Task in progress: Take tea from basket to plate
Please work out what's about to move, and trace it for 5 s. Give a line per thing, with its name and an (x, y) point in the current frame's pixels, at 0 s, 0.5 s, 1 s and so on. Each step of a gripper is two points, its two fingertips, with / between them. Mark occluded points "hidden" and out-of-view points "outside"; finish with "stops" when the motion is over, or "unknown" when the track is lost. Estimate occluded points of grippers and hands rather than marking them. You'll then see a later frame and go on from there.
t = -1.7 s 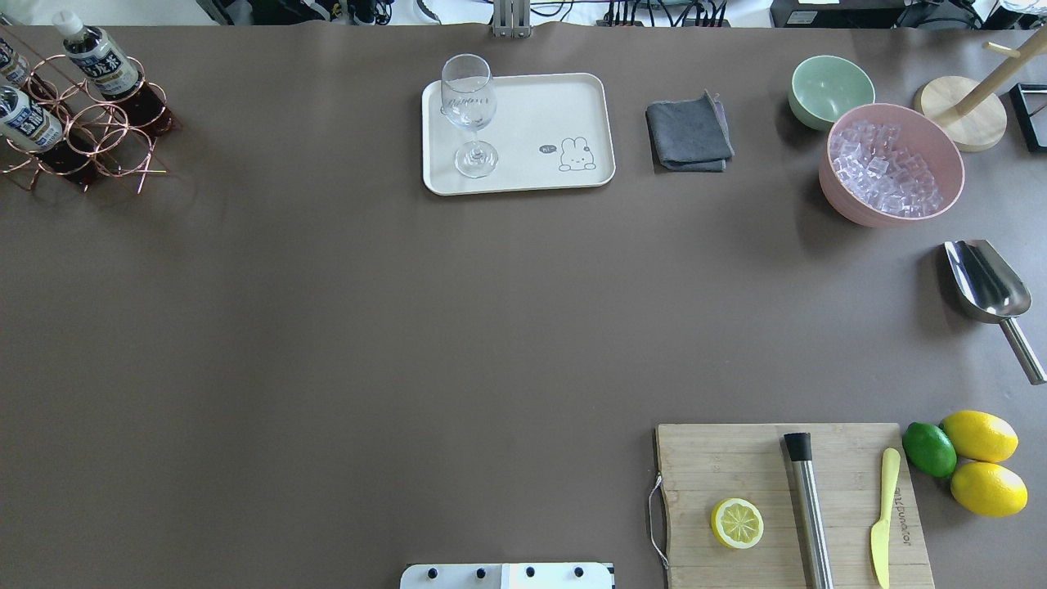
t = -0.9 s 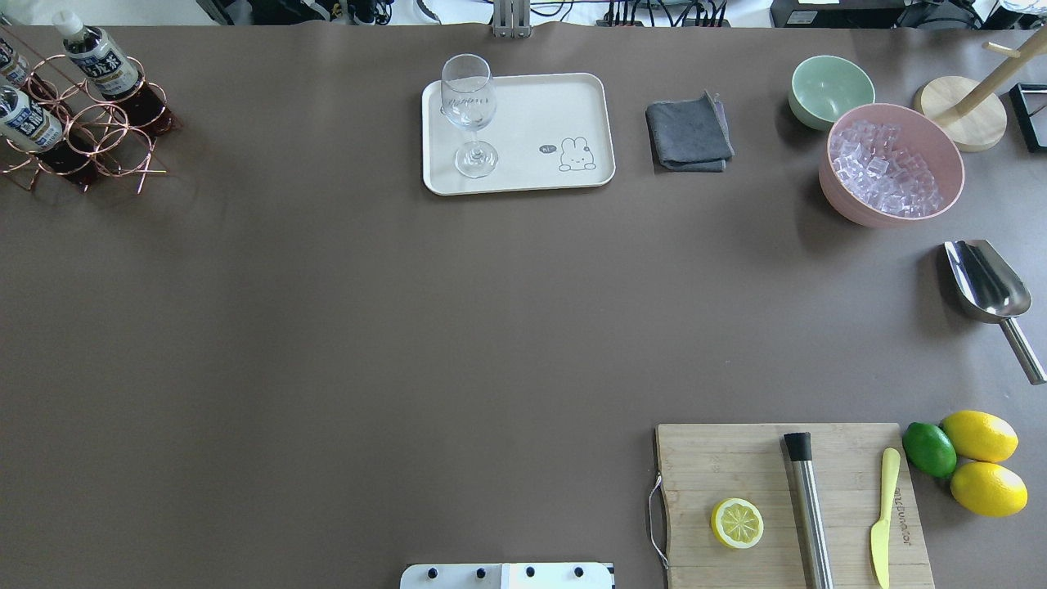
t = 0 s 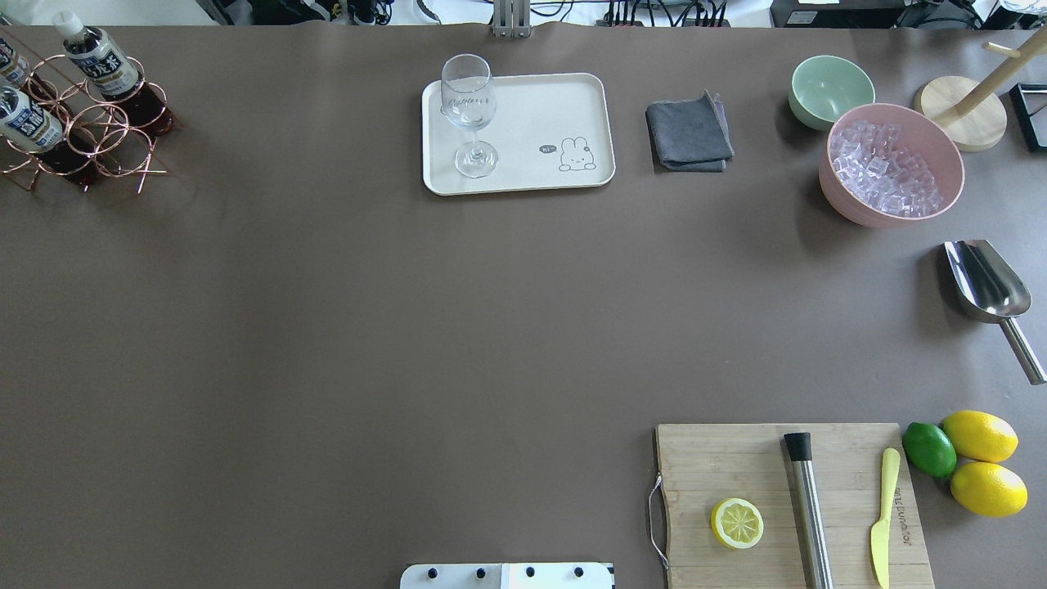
copper wire basket: (75, 118) (81, 131) (87, 145) (118, 172) (306, 219) (413, 293) (436, 307) (460, 321) (483, 328) (489, 332) (478, 340)
reddish tea bottle with white cap: (118, 79) (128, 80) (137, 82) (173, 101) (378, 156) (483, 243) (507, 262) (532, 281) (552, 286) (554, 286) (542, 296)
dark tea bottle with white cap: (43, 134) (47, 142) (51, 150) (82, 174) (304, 237) (411, 312) (436, 327) (460, 342) (482, 349) (488, 354) (476, 363)
dark tea bottle with white cap: (21, 79) hidden hidden (11, 155) (219, 175) (340, 252) (368, 264) (396, 275) (418, 283) (420, 291) (408, 300)
robot's left gripper: outside outside outside outside (195, 108)/(196, 88) (378, 187)/(377, 168) (447, 242)/(444, 223) (472, 253)/(469, 235) (480, 258)/(477, 240) (468, 270)/(467, 251) (471, 274)/(469, 255)
robot's right gripper: outside outside outside outside outside outside outside outside outside outside (1026, 213)/outside

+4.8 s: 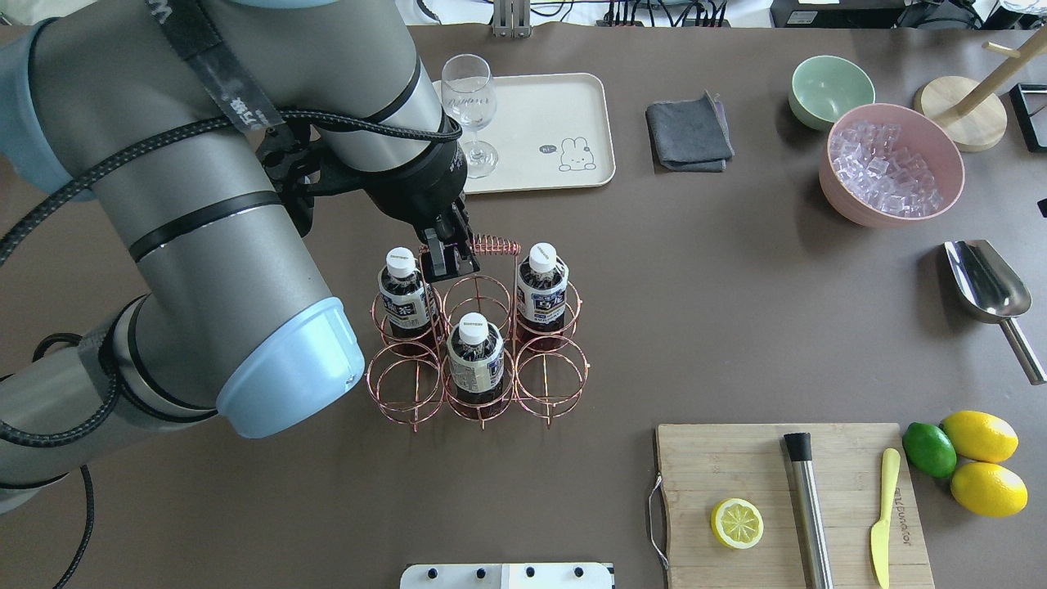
robot's left gripper: (470, 276)/(468, 257) (461, 278)/(460, 259) (452, 282)/(451, 263) (462, 286)/(461, 266) (453, 289)/(453, 270) (442, 282)/(441, 262) (433, 265)/(432, 245) stops
robot's right gripper: (1045, 210)/outside (989, 218)/(1028, 195) (920, 206)/(952, 175) (835, 202)/(865, 171) (739, 234)/(769, 208) (686, 251)/(709, 218) (659, 278)/(675, 230) (617, 288)/(633, 235) (561, 255)/(587, 208) (526, 277)/(555, 230) (519, 276)/(546, 234)

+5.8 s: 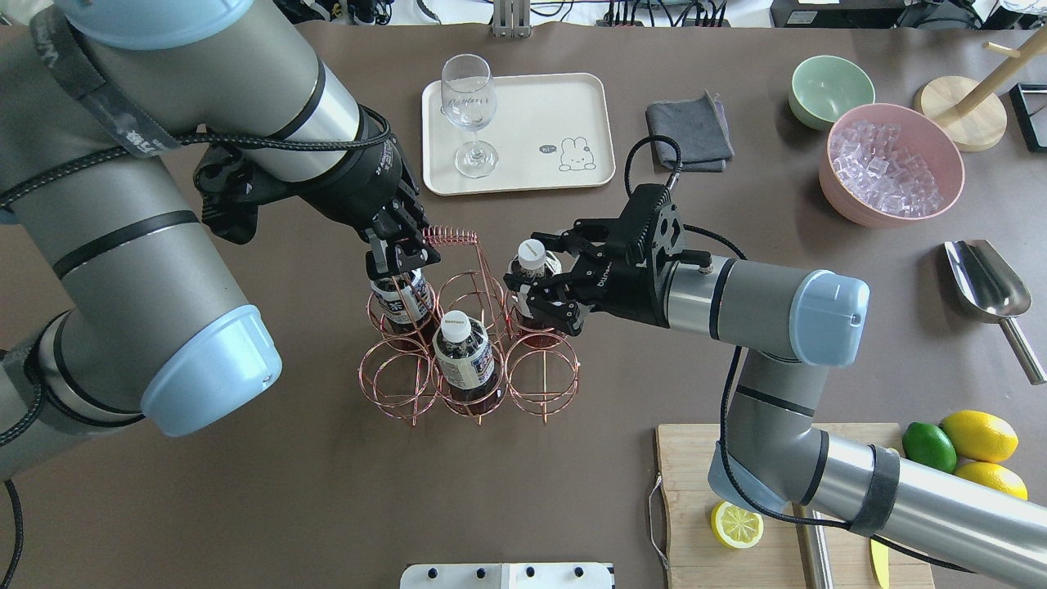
copper wire basket: (469, 335) (469, 335) (470, 335) (474, 330) (472, 323) (456, 298) (401, 257) (278, 229) (156, 202) (79, 222) (69, 184)
reddish tea bottle with white cap: (535, 290) (535, 289) (537, 284) (549, 250) (557, 213) (584, 166) (617, 111) (635, 59) (653, 7) (611, 37) (589, 65)
dark tea bottle with white cap: (466, 358) (466, 358) (467, 358) (473, 352) (470, 346) (450, 325) (391, 280) (260, 247) (129, 215) (31, 223) (24, 188)
dark tea bottle with white cap: (402, 298) (402, 298) (402, 298) (401, 296) (397, 289) (385, 265) (330, 220) (216, 182) (103, 143) (27, 148) (23, 115)
robot's left gripper: (431, 267)/(430, 248) (431, 266)/(429, 247) (430, 265)/(429, 247) (431, 266)/(429, 247) (416, 246)/(415, 227) (408, 235)/(406, 216) (328, 179)/(328, 160) (118, 124)/(122, 104) outside outside outside
robot's right gripper: (506, 278)/(533, 238) (511, 271)/(524, 250) (521, 259)/(534, 237) (540, 213)/(554, 192) (553, 168)/(568, 148) (573, 110)/(589, 91) (632, 37)/(650, 20) outside outside outside (584, 7)/(607, 1)

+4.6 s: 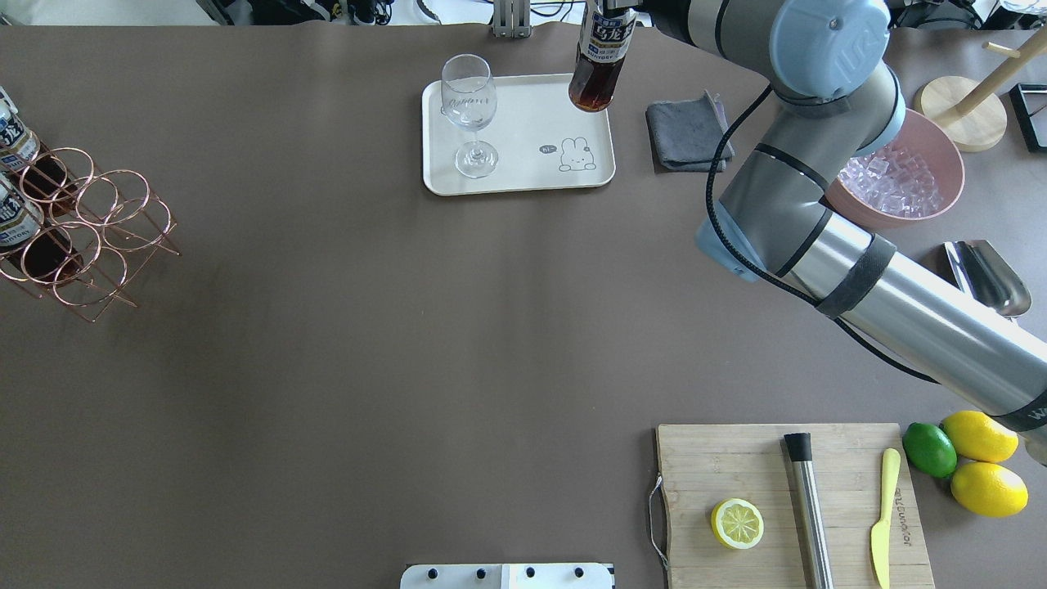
copper wire basket: (69, 226) (69, 177) (57, 141) (62, 109) (68, 124) (77, 125) stops
reddish tea bottle with white cap: (604, 43) (587, 68) (577, 90) (571, 107) stops
dark tea bottle with white cap: (16, 224) (25, 182) (21, 146) (28, 118) (31, 129) (40, 134) (49, 139) stops
dark tea bottle with white cap: (16, 149) (24, 109) (12, 98) (11, 74) (13, 94) (17, 90) stops
robot's right gripper: outside (582, 11)/(605, 5) (573, 38)/(595, 32) (567, 59)/(588, 53) (567, 65)/(589, 59) (565, 66)/(591, 59) (554, 67)/(609, 52) (567, 42)/(626, 25) (655, 39)/(709, 22) (762, 102)/(807, 91) (856, 160)/(899, 158)

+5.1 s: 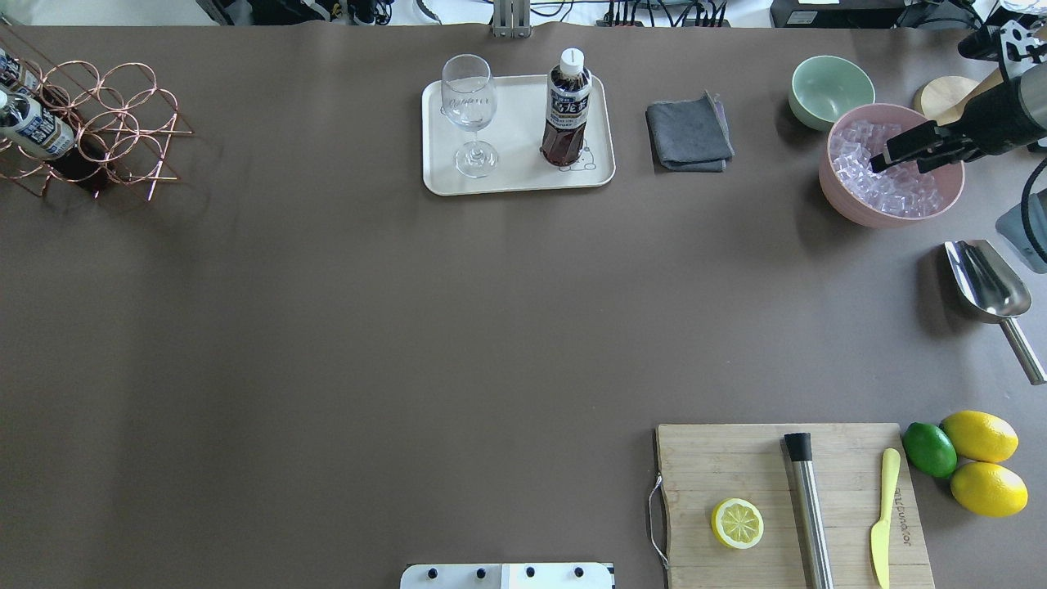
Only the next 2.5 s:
robot's right gripper: (874, 167)/(918, 167) (958, 184)/(1008, 187) (1027, 209)/outside outside outside outside

